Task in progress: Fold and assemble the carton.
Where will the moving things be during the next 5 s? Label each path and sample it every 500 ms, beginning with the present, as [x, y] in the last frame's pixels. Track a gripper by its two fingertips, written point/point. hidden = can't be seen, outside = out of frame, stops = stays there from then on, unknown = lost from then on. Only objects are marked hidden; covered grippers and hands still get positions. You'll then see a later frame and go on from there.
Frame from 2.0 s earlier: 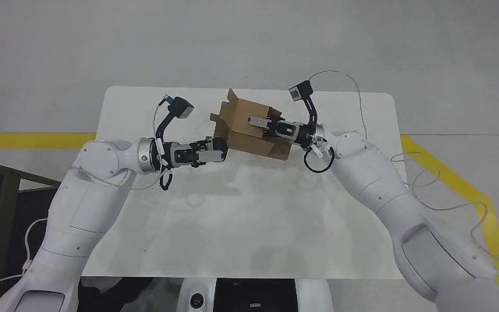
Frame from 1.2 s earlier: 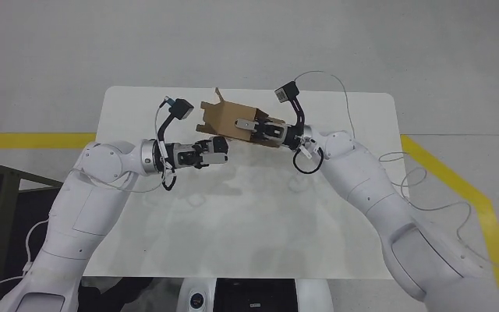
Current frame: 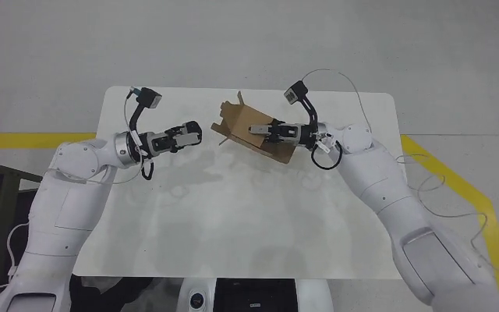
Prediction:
brown cardboard carton: [250, 130] [252, 137] [254, 144] [254, 149] [250, 151] [252, 144] [251, 143] [249, 143] [248, 143] [250, 144] [251, 150]
robot's left gripper: [202, 132]/[198, 138] [197, 134]/[204, 134] [207, 141]/[216, 143] [215, 144]/[223, 149] [218, 145]/[226, 151] [218, 145]/[226, 151] [215, 143]/[223, 149] [213, 137]/[220, 143] [217, 140]/[224, 148] [218, 145]/[225, 153] [204, 129]/[211, 131]
robot's right gripper: [249, 129]/[249, 129] [256, 147]/[256, 147] [257, 148]/[257, 148] [249, 152]/[249, 152] [244, 155]/[244, 155] [246, 152]/[246, 152] [259, 123]/[259, 123] [246, 139]/[246, 139] [243, 146]/[243, 146] [244, 147]/[244, 147] [246, 160]/[246, 160]

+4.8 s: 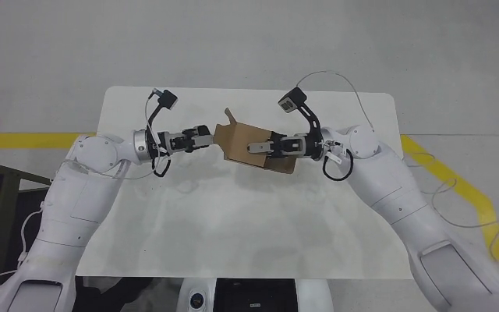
brown cardboard carton: [252, 146] [249, 155] [246, 164] [243, 172] [241, 173] [244, 160] [243, 160] [242, 159] [244, 159] [246, 159] [248, 158]
robot's left gripper: [210, 136]/[216, 139] [204, 129]/[212, 130] [207, 133]/[213, 134] [206, 132]/[211, 132] [209, 136]/[215, 137] [213, 145]/[217, 148] [217, 148]/[223, 154] [214, 145]/[218, 150] [205, 138]/[208, 140] [205, 140]/[214, 144] [200, 141]/[212, 146]
robot's right gripper: [247, 148]/[247, 148] [240, 183]/[240, 183] [238, 178]/[238, 178] [239, 176]/[239, 176] [236, 175]/[236, 175] [240, 161]/[239, 161] [233, 166]/[233, 166] [234, 163]/[234, 163] [243, 157]/[243, 157] stops

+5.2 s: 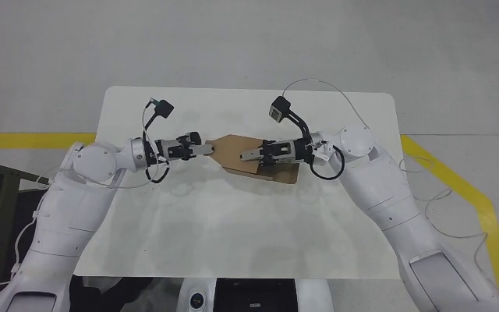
robot's left gripper: [201, 141]/[213, 149] [200, 140]/[212, 147] [206, 146]/[217, 152] [208, 148]/[218, 154] [213, 150]/[220, 156] [215, 151]/[222, 157] [217, 152]/[221, 155] [218, 151]/[218, 153] [223, 154]/[221, 161] [226, 155]/[224, 162] [212, 146]/[211, 152]
robot's right gripper: [240, 157]/[240, 157] [239, 155]/[239, 155] [236, 154]/[236, 155] [234, 156]/[234, 156] [230, 160]/[230, 160] [229, 159]/[229, 159] [231, 159]/[231, 159] [235, 167]/[235, 167] [235, 163]/[234, 163] [233, 165]/[232, 165] [239, 163]/[239, 163]

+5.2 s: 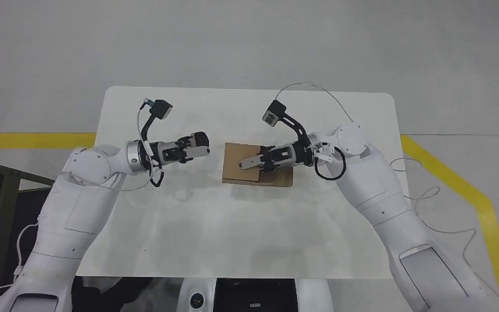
brown cardboard carton: [253, 165] [255, 169] [256, 173] [255, 171] [255, 170] [255, 170] [256, 171] [257, 173] [258, 177] [257, 179] [259, 183]
robot's left gripper: [208, 141]/[208, 151] [202, 128]/[207, 161] [213, 135]/[226, 186] [223, 143]/[227, 194] [230, 147]/[236, 195] [234, 146]/[242, 191] [235, 144]/[244, 189] [240, 146]/[248, 191] [245, 150]/[251, 196] stops
robot's right gripper: [239, 166]/[239, 166] [238, 174]/[238, 174] [243, 171]/[243, 171] [244, 164]/[248, 172] [254, 158]/[255, 166] [265, 169]/[266, 176] [267, 172]/[269, 181] [268, 182]/[269, 192] [266, 182]/[264, 189] [257, 177]/[254, 186] [258, 177]/[256, 188]

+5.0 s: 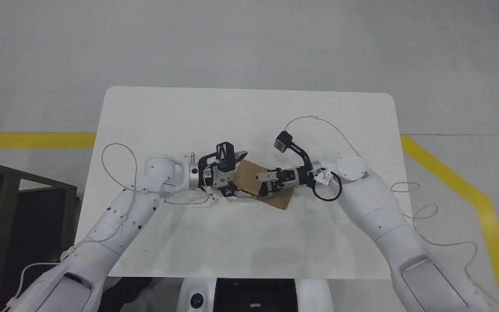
brown cardboard carton: [259, 183] [260, 181] [260, 182] [258, 182] [259, 180] [260, 177] [258, 174] [254, 171] [252, 169] stops
robot's left gripper: [246, 153]/[252, 198] [246, 151]/[252, 197] [247, 152]/[252, 198] [247, 153]/[252, 199] [246, 153]/[252, 199] [246, 153]/[252, 199] [243, 149]/[251, 194] [235, 144]/[244, 188] [236, 143]/[243, 188] [242, 142]/[248, 187] [237, 139]/[248, 182]
robot's right gripper: [258, 177]/[256, 188] [278, 181]/[274, 190] [281, 174]/[278, 180] [268, 180]/[265, 187] [261, 169]/[256, 182] [261, 161]/[255, 176] [264, 161]/[259, 176] [263, 158]/[257, 173] [259, 153]/[254, 169] [257, 151]/[252, 168] [271, 148]/[268, 164]

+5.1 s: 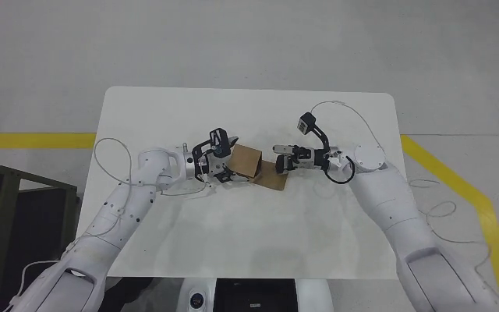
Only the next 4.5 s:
brown cardboard carton: [253, 165] [253, 165] [253, 165] [253, 164] [252, 163] [252, 163] [249, 162] [247, 162] [244, 162] [242, 163]
robot's right gripper: [275, 148]/[273, 164] [284, 162]/[285, 177] [285, 169]/[285, 184] [281, 166]/[278, 181] [288, 160]/[276, 175] [283, 158]/[273, 174] [274, 156]/[266, 170] [266, 152]/[257, 167] [263, 153]/[257, 166] [256, 159]/[255, 167]

